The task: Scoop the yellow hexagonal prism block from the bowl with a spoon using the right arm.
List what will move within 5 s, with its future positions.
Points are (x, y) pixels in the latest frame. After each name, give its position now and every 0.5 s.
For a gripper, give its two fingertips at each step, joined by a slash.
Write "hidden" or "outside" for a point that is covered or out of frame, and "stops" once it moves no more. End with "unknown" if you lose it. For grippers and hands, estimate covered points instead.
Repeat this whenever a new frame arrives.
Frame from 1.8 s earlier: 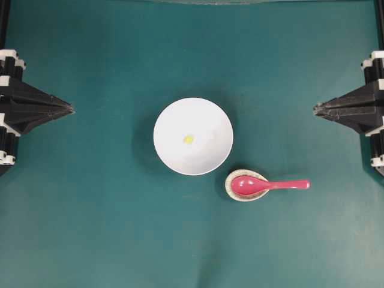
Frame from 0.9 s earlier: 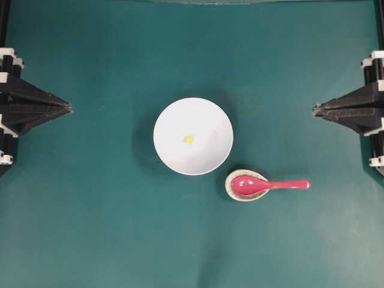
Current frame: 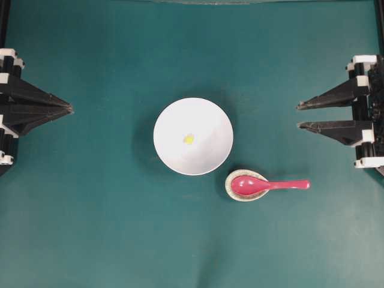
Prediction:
right gripper: (297, 107)/(298, 125) (290, 110)/(291, 128) (288, 120)/(287, 136) (281, 133)/(280, 147) (265, 155)/(264, 169) (275, 174)/(276, 187) (274, 175)/(276, 189) (274, 175)/(275, 190) stops

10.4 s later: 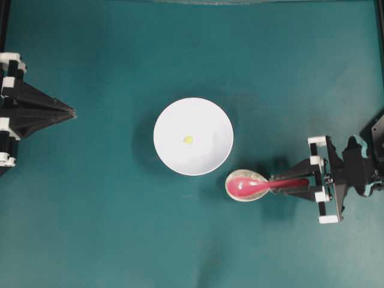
red spoon: (262, 185) (252, 160) (239, 133) (232, 127) (223, 136) (218, 139) (216, 137) (215, 137) (213, 138) (210, 137) (204, 136)
yellow hexagonal block: (188, 139) (188, 139) (188, 139) (188, 139) (188, 139) (188, 139) (188, 139) (188, 139) (188, 139) (186, 138) (180, 137)
right gripper: (269, 179)/(271, 190) (260, 153)/(260, 165) (250, 125)/(249, 138) (247, 118)/(246, 130) (235, 126)/(235, 136) (228, 129)/(228, 139) (224, 130)/(223, 138) (221, 131)/(219, 139) (218, 132)/(217, 140) (215, 131)/(214, 139) (210, 130)/(209, 139)

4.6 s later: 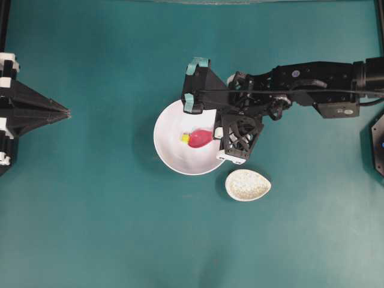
red spoon: (209, 137) (203, 136) (196, 136) (190, 135) (189, 134) (189, 134) (188, 132) (188, 131) (187, 129) (187, 128) (186, 124)
yellow hexagonal block: (185, 138) (179, 137) (172, 135) (167, 134) (165, 133) (165, 132) (165, 131) (166, 130) (165, 129) (164, 128) (164, 124)
right gripper: (214, 131)/(213, 139) (208, 130)/(207, 139) (203, 129)/(201, 138) (198, 128)/(196, 137) (196, 127)/(194, 136) (195, 126)/(193, 135) (195, 124)/(193, 134) (194, 123)/(193, 132) (194, 120)/(192, 130) (194, 119)/(192, 129) (194, 116)/(192, 126)

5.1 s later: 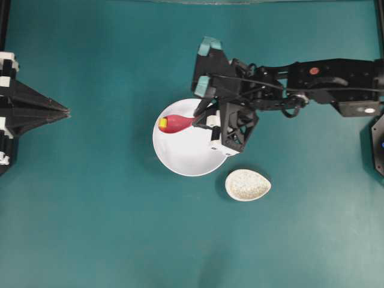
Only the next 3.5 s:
red spoon: (186, 123) (197, 115) (218, 112) stops
yellow hexagonal block: (163, 123) (174, 114) (195, 112) stops
right gripper: (194, 115)/(192, 125) (208, 108)/(207, 119) (230, 106)/(229, 118) stops

